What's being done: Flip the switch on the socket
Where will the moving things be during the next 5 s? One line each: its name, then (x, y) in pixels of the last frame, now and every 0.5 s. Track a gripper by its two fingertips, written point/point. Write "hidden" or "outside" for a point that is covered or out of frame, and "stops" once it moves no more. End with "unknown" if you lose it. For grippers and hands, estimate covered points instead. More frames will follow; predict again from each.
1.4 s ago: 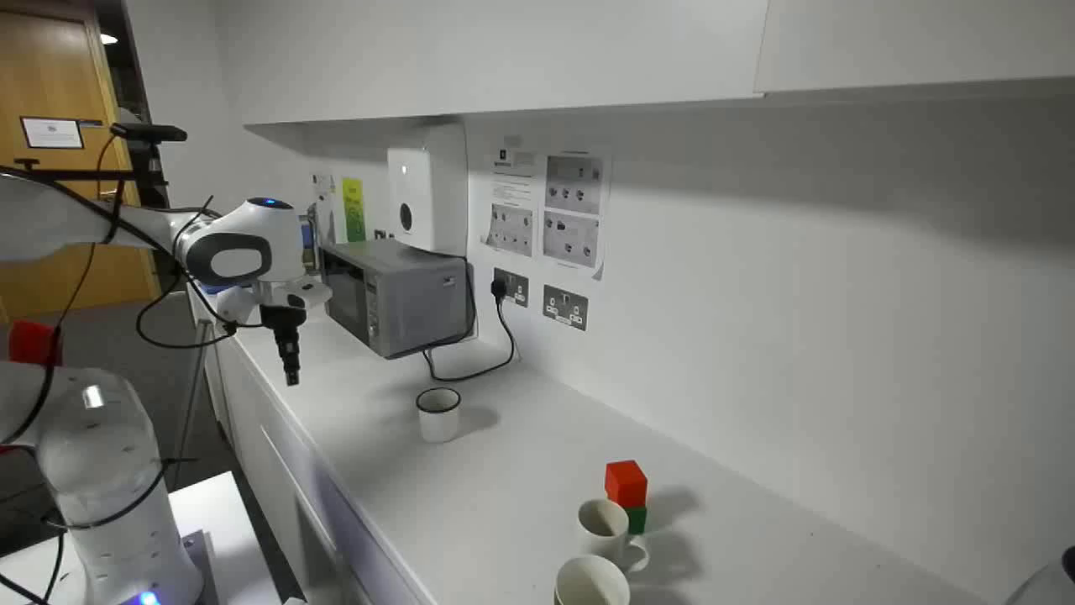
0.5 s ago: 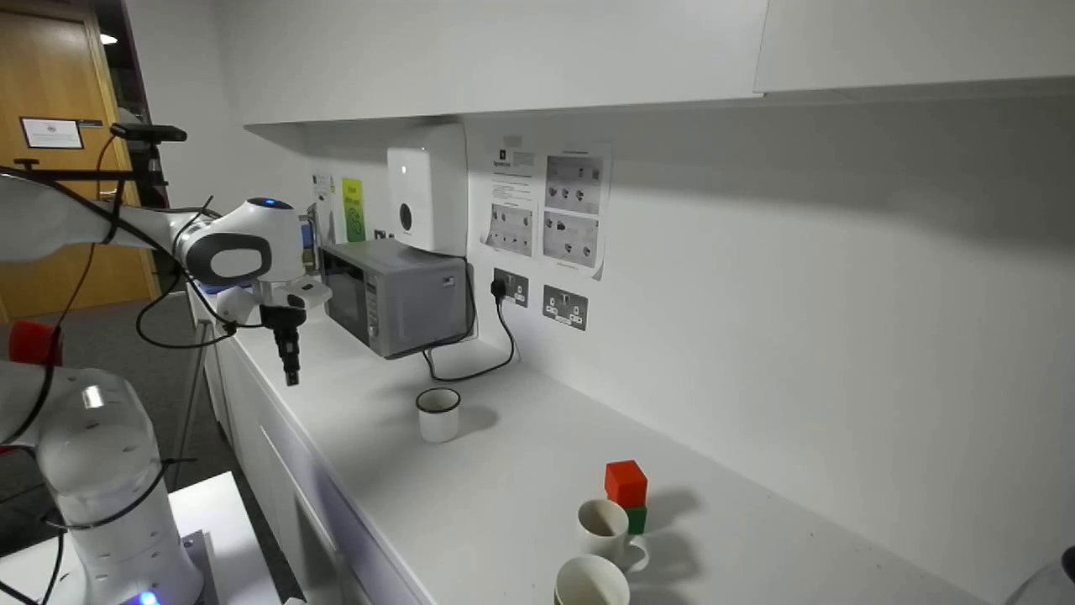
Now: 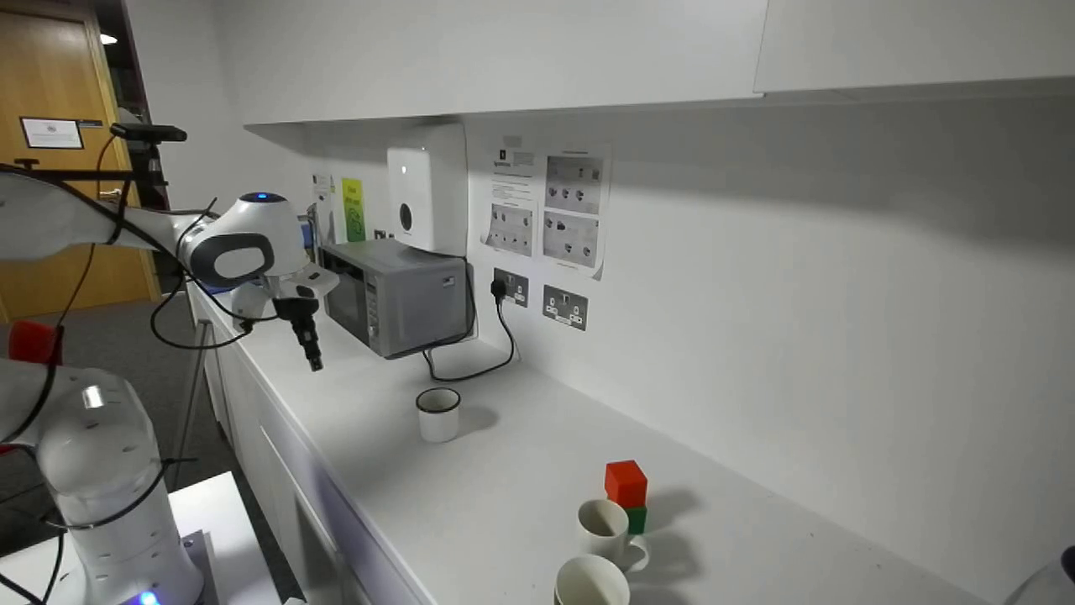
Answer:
gripper: (320, 367)/(313, 345) (360, 354)/(348, 334) (400, 346)/(385, 328) (430, 335)/(415, 320) (450, 321)/(434, 305) (469, 319)/(454, 303) (481, 314)/(468, 299) (479, 314)/(470, 303) (479, 314)/(470, 303) (479, 315)/(470, 303) (475, 316)/(473, 314)

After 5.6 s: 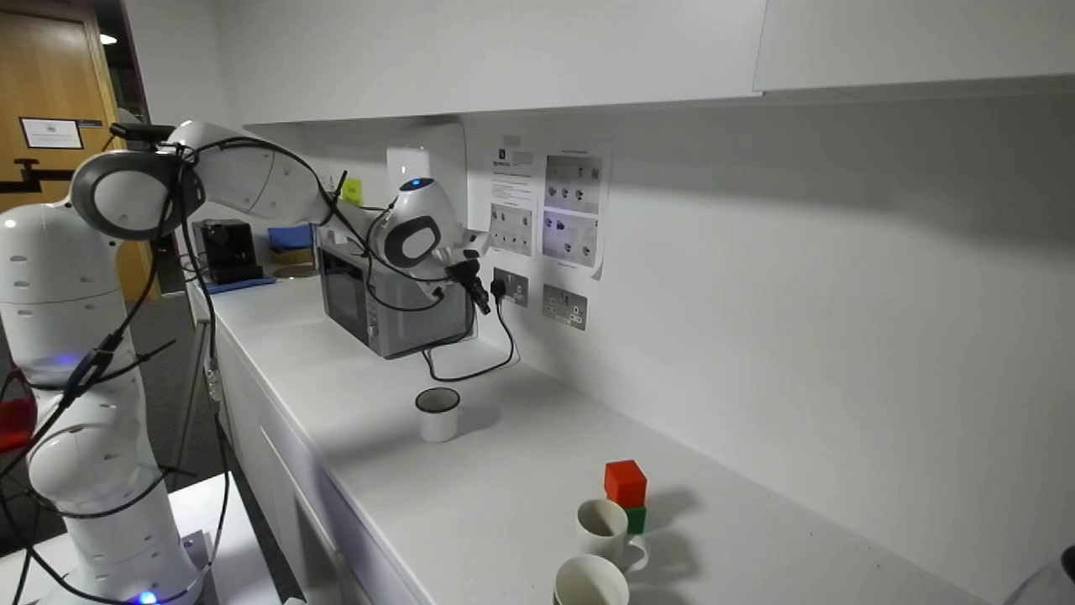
gripper: (488, 312)/(488, 312) (508, 304)/(508, 303) (521, 296)/(521, 296) (534, 299)/(534, 298) (544, 302)/(544, 301) (550, 298)/(550, 298) (554, 302)/(554, 302) stops

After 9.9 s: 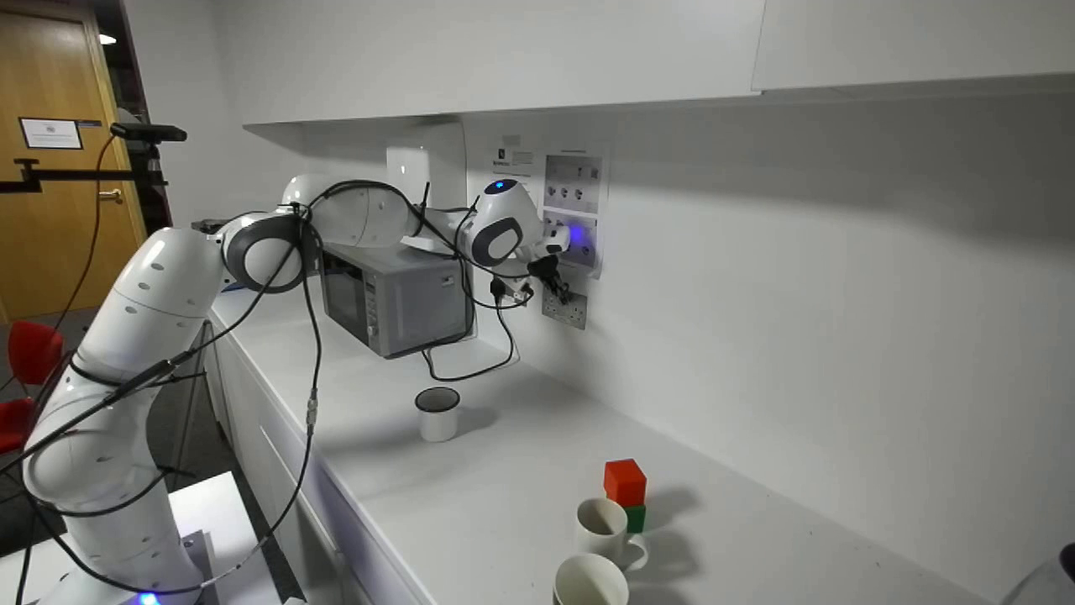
gripper: (565, 304)/(565, 304) (565, 304)/(565, 304) (563, 316)/(563, 316) (562, 319)/(562, 319) (543, 315)/(543, 315) (510, 315)/(509, 315) (474, 316)/(474, 315) (426, 322)/(426, 321) (400, 333)/(399, 332) (387, 337)/(387, 337) (385, 339)/(381, 332)

